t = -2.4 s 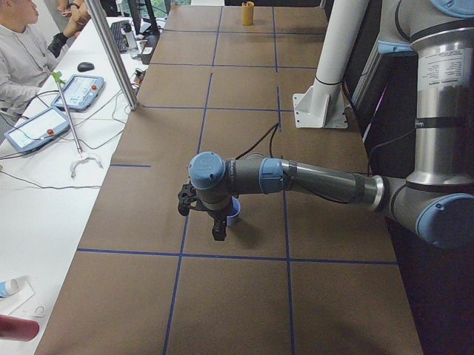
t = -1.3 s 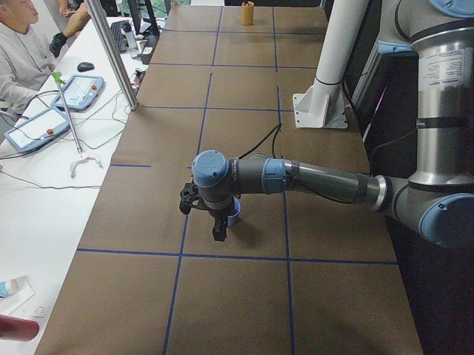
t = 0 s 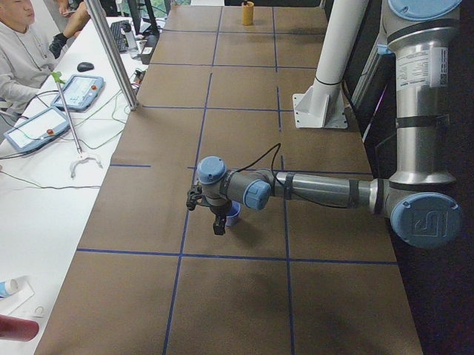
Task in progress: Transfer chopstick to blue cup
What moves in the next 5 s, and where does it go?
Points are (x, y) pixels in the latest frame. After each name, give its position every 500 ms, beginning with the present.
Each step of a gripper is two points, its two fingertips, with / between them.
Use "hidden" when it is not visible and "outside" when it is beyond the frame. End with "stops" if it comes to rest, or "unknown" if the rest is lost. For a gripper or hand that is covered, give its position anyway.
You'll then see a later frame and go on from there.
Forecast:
blue cup: (231, 212) hidden hidden hidden hidden (233, 98) stops
robot's left gripper: (224, 232)/(228, 211) (226, 229)/(230, 210) (222, 191)/(221, 189) (225, 121)/(224, 120) (237, 99)/(237, 98) (235, 100)/(235, 99) (235, 102)/(235, 101) (239, 98)/(235, 89) (235, 97)/(231, 82) (233, 101)/(230, 85) (231, 106)/(228, 90)
robot's right gripper: (247, 5)/(244, 0) (247, 5)/(244, 1) (247, 5)/(244, 1) (247, 6)/(244, 1) (247, 6)/(244, 2) (247, 6)/(244, 2) (247, 6)/(244, 2) (247, 6)/(244, 2) (248, 5)/outside (248, 3)/outside outside

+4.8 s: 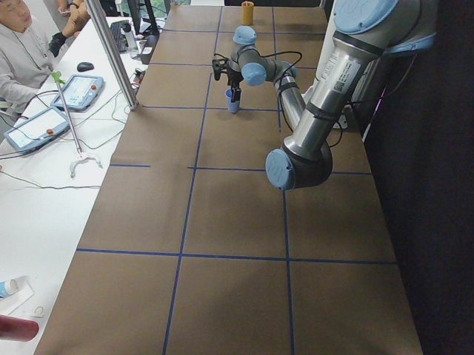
tan wooden cup: (247, 13) (247, 13) (247, 13) (246, 13) (240, 14) (234, 15) stops
pink chopstick: (247, 7) (247, 7) (247, 7) (246, 7) (241, 7) (236, 7) hidden hidden hidden hidden (226, 45)
robot's left gripper: (233, 102)/(230, 87) (227, 113)/(226, 97) (221, 125)/(221, 110) (220, 126)/(221, 110) (220, 125)/(221, 109) (221, 125)/(220, 109) (221, 126)/(220, 110) (221, 127)/(220, 111) (219, 128)/(218, 113) (218, 130)/(217, 114) (217, 132)/(216, 116)
robot's right gripper: (246, 1)/outside outside outside outside outside outside outside outside outside (234, 14)/(233, 13) (241, 38)/(241, 37)

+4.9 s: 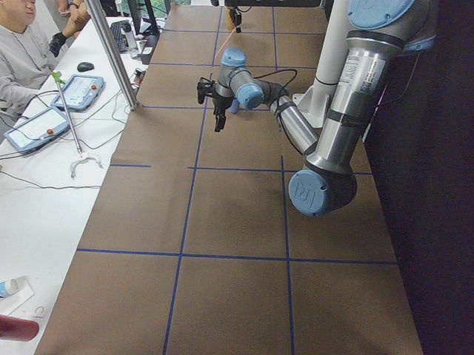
pink chopstick: (224, 43) (230, 53) (236, 64) (242, 74) (242, 81) hidden hidden hidden hidden (241, 92) (241, 92)
robot's left gripper: (217, 132)/(216, 116) (217, 133)/(216, 117) (217, 133)/(216, 117) (217, 133)/(216, 117) (217, 133)/(216, 117) (217, 133)/(216, 117) (217, 133)/(216, 118) (214, 148)/(216, 132) (203, 180)/(210, 163) (188, 229)/(200, 206) (188, 259)/(200, 233)
robot's right gripper: (240, 33)/(240, 32) (244, 52)/(244, 51) (247, 62)/(247, 62) (256, 67)/(256, 67) (257, 73)/(257, 72) (251, 77)/(253, 76) (241, 71)/(246, 68) (224, 42)/(232, 41) (222, 24)/(226, 22) (226, 8)/(226, 4) outside

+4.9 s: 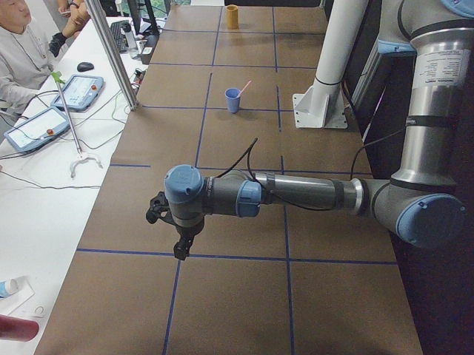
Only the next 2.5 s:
robot's left gripper: (187, 254)/(199, 229) (188, 259)/(198, 232) (189, 256)/(198, 229) (196, 259)/(204, 232) (202, 267)/(210, 240) (203, 265)/(212, 238)

